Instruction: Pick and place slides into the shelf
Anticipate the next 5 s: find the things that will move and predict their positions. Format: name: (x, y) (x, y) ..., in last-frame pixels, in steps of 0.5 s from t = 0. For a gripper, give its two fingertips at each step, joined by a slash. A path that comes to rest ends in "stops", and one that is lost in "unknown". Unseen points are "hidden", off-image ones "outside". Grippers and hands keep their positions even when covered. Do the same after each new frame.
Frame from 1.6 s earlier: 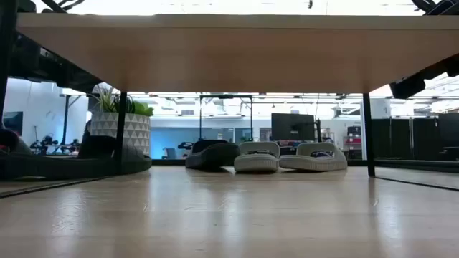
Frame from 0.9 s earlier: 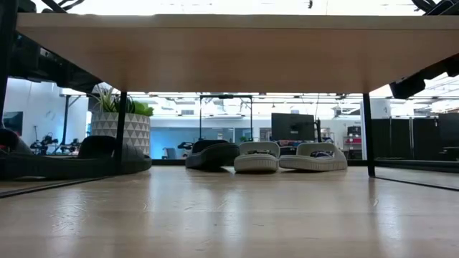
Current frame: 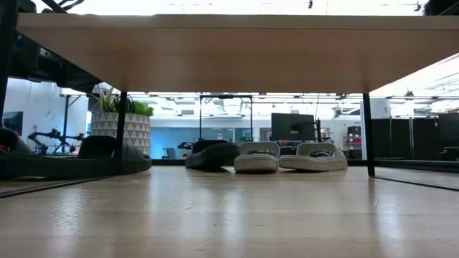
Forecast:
left gripper: (109, 83)/(125, 83) (109, 83)/(125, 83) (109, 83)/(125, 83) (109, 83)/(125, 83) (109, 83)/(125, 83) (109, 83)/(125, 83) (108, 82)/(125, 82) (108, 81)/(125, 81) (106, 79)/(125, 79) (100, 76)/(123, 75) (92, 76)/(120, 73)

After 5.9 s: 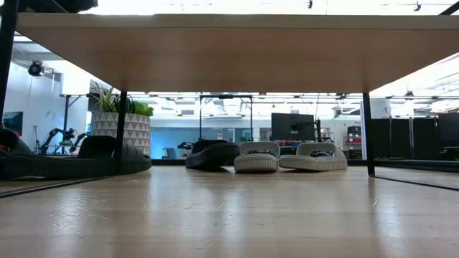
black slide sandal: (29, 158) (29, 158) (29, 158) (29, 158) (29, 158) (29, 158) (31, 157) (29, 143) (23, 123) hidden hidden
wooden shelf with black metal legs: (242, 63) (242, 63) (242, 63) (242, 63) (242, 63) (242, 63) (242, 63) (251, 63) (264, 62) stops
left gripper: outside outside outside outside outside outside (4, 145)/(15, 137) (6, 127)/(17, 119) (1, 96)/(13, 90) outside outside

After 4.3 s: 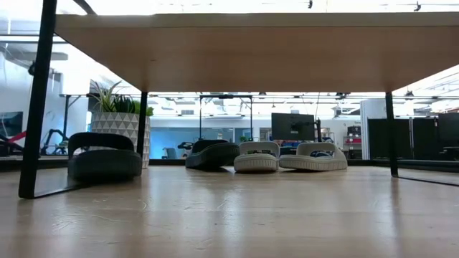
wooden shelf with black metal legs: (264, 62) (264, 62) (267, 64) (271, 66) (274, 67) (274, 67) (274, 67) (274, 67) (274, 67) (275, 69) (277, 71)
left gripper: outside outside outside outside (72, 128)/(83, 120) outside outside outside (37, 79)/(0, 57) (46, 122)/(11, 106) (66, 138)/(36, 127)

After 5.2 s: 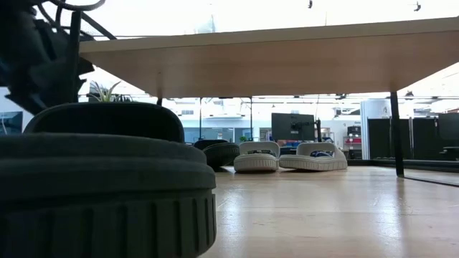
black slide sandal: hidden hidden hidden hidden (22, 73) (13, 10) hidden (176, 8) (287, 32) (260, 75) (281, 122)
wooden shelf with black metal legs: (278, 72) (288, 77) stops
left gripper: (75, 140)/(47, 132) (70, 146)/(52, 146) (59, 142)/(52, 146) outside outside outside outside outside (233, 44)/(247, 29) (195, 109)/(233, 79) (179, 120)/(226, 82)

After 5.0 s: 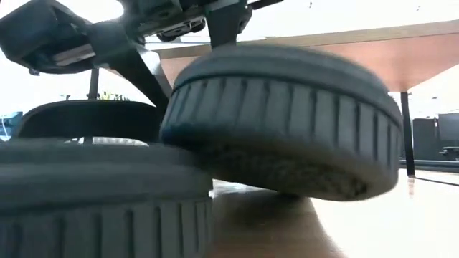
black slide sandal: (103, 186) (100, 188) (100, 188) (100, 188) (100, 188) (100, 188) (100, 188) (96, 188) (88, 188) (77, 182) (77, 182)
black slide sandal: (281, 122) (274, 113) (274, 111) (274, 111) (274, 111) (274, 111) (274, 111) (272, 112) (270, 114) (260, 192) (259, 190)
left gripper: (179, 120)/(226, 82) (138, 20)/(215, 6) outside outside outside outside outside outside (16, 161)/(29, 154) (39, 161)/(65, 156) (50, 58)/(52, 55)

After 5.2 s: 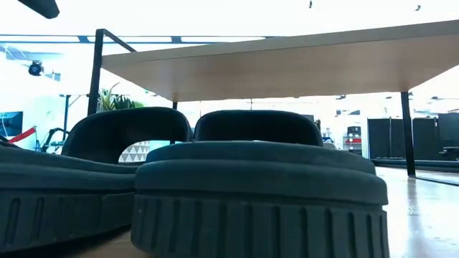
wooden shelf with black metal legs: (290, 77) (290, 77) (291, 76) (294, 73) (297, 70) stops
left gripper: (54, 16)/(47, 14) (81, 45)/(76, 40) (100, 60)/(97, 54) (108, 57)/(105, 50) (106, 49)/(104, 42) (64, 20)/(64, 13) outside outside outside outside outside

